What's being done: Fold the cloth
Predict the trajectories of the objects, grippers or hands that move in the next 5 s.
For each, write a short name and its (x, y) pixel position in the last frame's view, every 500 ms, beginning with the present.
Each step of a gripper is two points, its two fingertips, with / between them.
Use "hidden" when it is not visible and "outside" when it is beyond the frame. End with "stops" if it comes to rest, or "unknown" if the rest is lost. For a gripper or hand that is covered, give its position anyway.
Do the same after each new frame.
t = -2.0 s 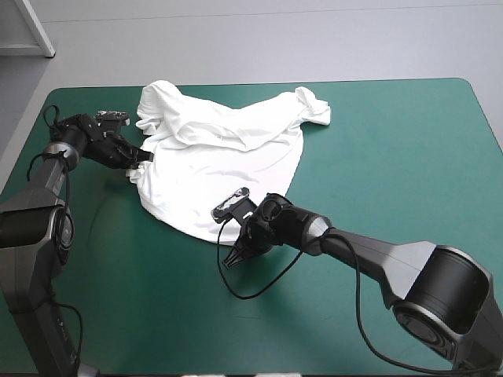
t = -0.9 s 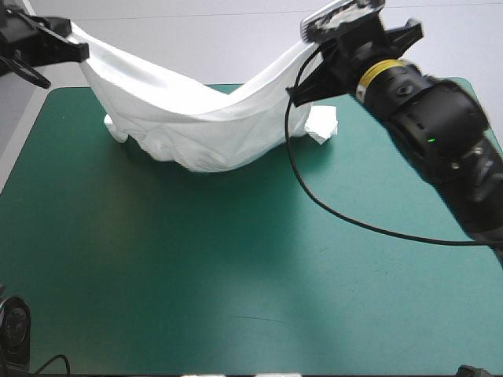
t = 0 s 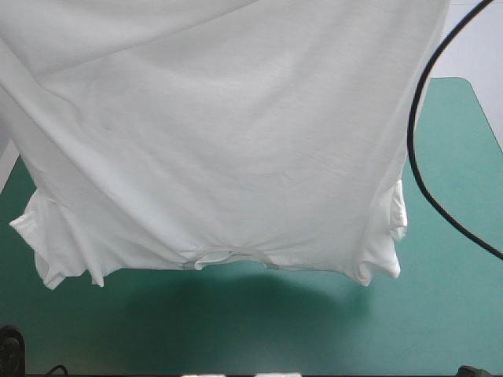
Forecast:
white T-shirt: (217, 129) (182, 125) (208, 115) (246, 104) (243, 139) (240, 175) (237, 210) (236, 212) stops
left gripper: outside outside outside (138, 85)/(136, 87) (128, 155)/(125, 157) (117, 225)/(114, 227) (106, 295)/(103, 297) (117, 266)/(107, 284) (128, 236)/(116, 262) (141, 204)/(130, 227) (153, 172)/(145, 192)
right gripper: outside outside outside (331, 100)/(332, 103) (341, 167)/(342, 171) (351, 235)/(352, 239) (361, 303)/(362, 307) (360, 291)/(369, 311) (362, 283)/(374, 314) (368, 284)/(378, 316) (373, 284)/(382, 318)

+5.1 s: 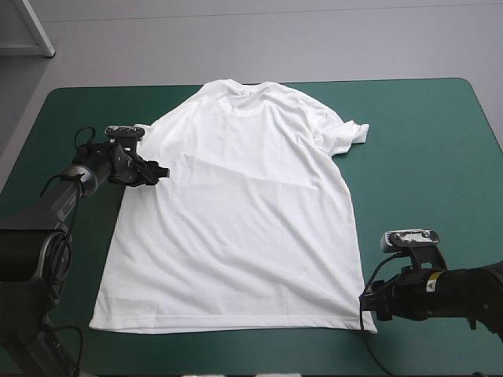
white T-shirt: (236, 214) (236, 214) (236, 214) (236, 214) (234, 206) (230, 192) (224, 121) (218, 94) (226, 77) (234, 126) (235, 176)
left gripper: (156, 164)/(149, 184) (154, 174)/(152, 178) (154, 174)/(152, 177) (154, 174)/(152, 177) (144, 155)/(141, 158) (125, 119)/(122, 123) (77, 50)/(76, 55) (77, 19)/(76, 23) (94, 22)/(92, 26) (120, 116)/(117, 119) (118, 201)/(115, 204)
right gripper: (375, 284)/(383, 318) (363, 225)/(370, 255) (336, 171)/(342, 196) (329, 158)/(332, 180) (336, 152)/(337, 168) (346, 139)/(348, 144) (360, 60)/(361, 64) (358, 21)/(359, 25) (350, 22)/(351, 26) (343, 97)/(345, 101) (344, 188)/(347, 191)

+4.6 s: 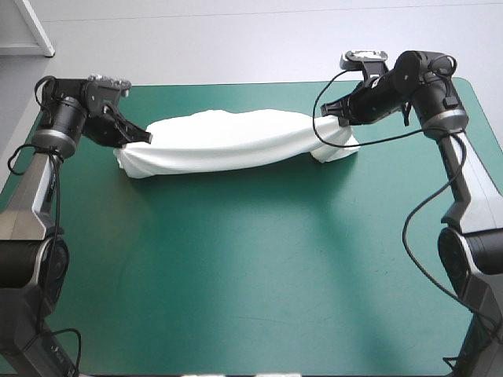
white T-shirt: (236, 142) (235, 186) (234, 213) (234, 218) (234, 218) (234, 218) (234, 218) (234, 218) (234, 218) (235, 218) (238, 218)
left gripper: (127, 145)/(123, 147) (115, 218)/(112, 220) (118, 245)/(109, 257) (127, 222)/(115, 243) (119, 193)/(109, 218) (99, 166)/(93, 194) (107, 177)/(106, 199) (114, 190)/(117, 203) (114, 191)/(114, 194) (131, 182)/(130, 185) (182, 209)/(182, 212)
right gripper: (341, 120)/(343, 123) (345, 208)/(348, 211) (336, 241)/(344, 256) (323, 208)/(335, 232) (342, 195)/(353, 222) (382, 210)/(392, 239) (385, 224)/(395, 255) (387, 236)/(397, 268) (389, 233)/(399, 266) (389, 227)/(399, 260) (389, 227)/(398, 259)

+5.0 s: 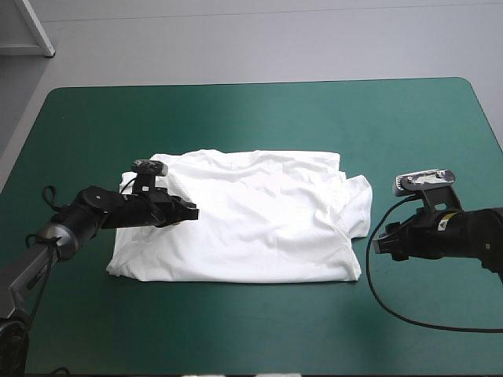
left gripper: (184, 210)/(183, 213) (204, 209)/(199, 231) (178, 180)/(173, 205) (152, 174)/(146, 200) (125, 185)/(119, 213) (113, 190)/(107, 218) (110, 192)/(105, 220) (110, 195)/(103, 223) (109, 197)/(102, 226) (114, 211)/(106, 239) (127, 239)/(117, 266)
right gripper: (389, 227)/(398, 259) (389, 227)/(398, 259) (378, 212)/(386, 241) (367, 198)/(372, 225) (356, 187)/(356, 210) (356, 185)/(356, 198) (350, 187)/(352, 194) (327, 182)/(333, 197) (304, 178)/(313, 200) (305, 197)/(316, 224) (335, 245)/(350, 274)

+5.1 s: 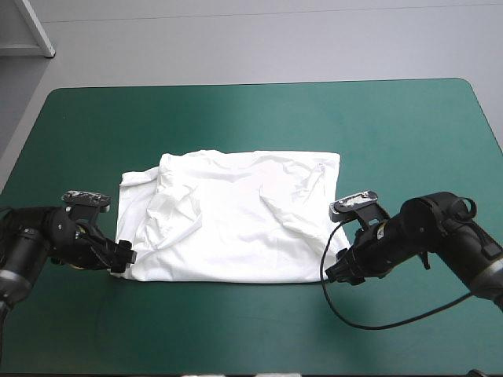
white T-shirt: (231, 218) (231, 218) (232, 218) (232, 218) (232, 217) (231, 219) (231, 204) (229, 189) (228, 179) stops
left gripper: (130, 243)/(119, 270) (141, 250)/(132, 272) (136, 265)/(132, 269) (136, 265)/(132, 269) (136, 265)/(132, 269) (128, 265)/(125, 268) (123, 226)/(120, 229) (130, 188)/(127, 191) (138, 155)/(133, 161) (144, 130)/(134, 151) (156, 128)/(145, 148)
right gripper: (340, 254)/(356, 283) (356, 256)/(371, 286) (347, 247)/(360, 274) (328, 248)/(340, 271) (331, 262)/(336, 268) (336, 265)/(339, 268) (324, 218)/(327, 222) (315, 179)/(318, 182) (307, 146)/(310, 154) (306, 129)/(311, 152) (323, 137)/(329, 164)

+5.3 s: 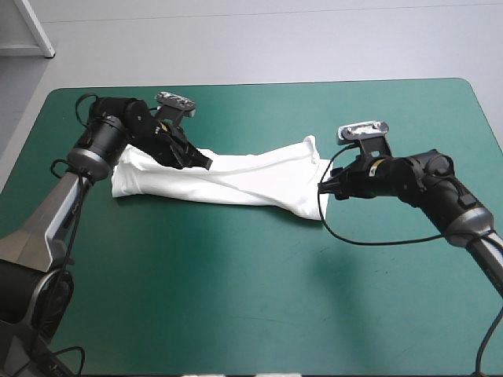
white T-shirt: (226, 177) (226, 177) (226, 177) (226, 177) (226, 177) (226, 177) (220, 173) (207, 163) (202, 157) (198, 157) (182, 162)
left gripper: (193, 152)/(178, 168) (213, 162)/(199, 178) (215, 174)/(211, 177) (215, 176)/(211, 178) (215, 177)/(211, 179) (215, 177)/(211, 180) (215, 177)/(211, 180) (215, 177)/(211, 180) (213, 178)/(209, 180) (170, 156)/(166, 158) (135, 153)/(131, 156)
right gripper: (334, 171)/(340, 198) (339, 194)/(344, 220) (350, 168)/(346, 195) (339, 169)/(337, 195) (329, 170)/(328, 196) (321, 179)/(321, 194) (304, 172)/(304, 176) (275, 137)/(275, 141) (264, 122)/(264, 126) (256, 117)/(256, 121) (203, 122)/(203, 126)

